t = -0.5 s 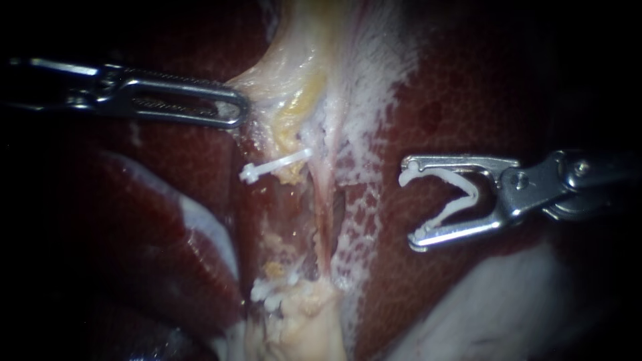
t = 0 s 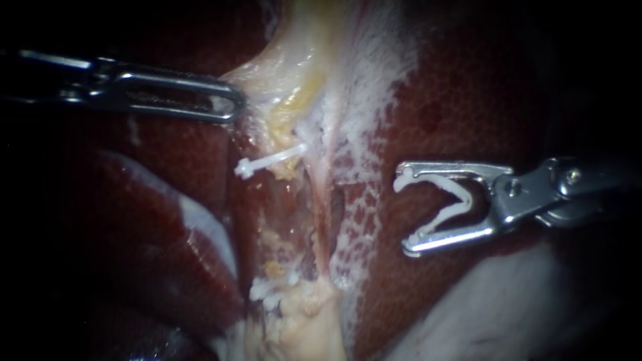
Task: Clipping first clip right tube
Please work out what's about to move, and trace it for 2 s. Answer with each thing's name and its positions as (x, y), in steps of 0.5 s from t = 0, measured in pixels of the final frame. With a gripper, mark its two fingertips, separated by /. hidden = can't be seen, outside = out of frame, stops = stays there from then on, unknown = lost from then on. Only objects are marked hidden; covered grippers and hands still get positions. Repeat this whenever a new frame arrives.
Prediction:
white surgical clip: (435, 203) (398, 244) (370, 244) (333, 249) (314, 265)
pale gallbladder tissue: (289, 82) (269, 70) (263, 70) stops
left gripper: (242, 98)/(238, 113) (206, 77)/(202, 94) (198, 77)/(194, 96) stops
right gripper: (398, 169)/(406, 250) (364, 214)/(371, 290) (338, 214)/(342, 286) (302, 220)/(302, 290) (283, 239)/(283, 308)

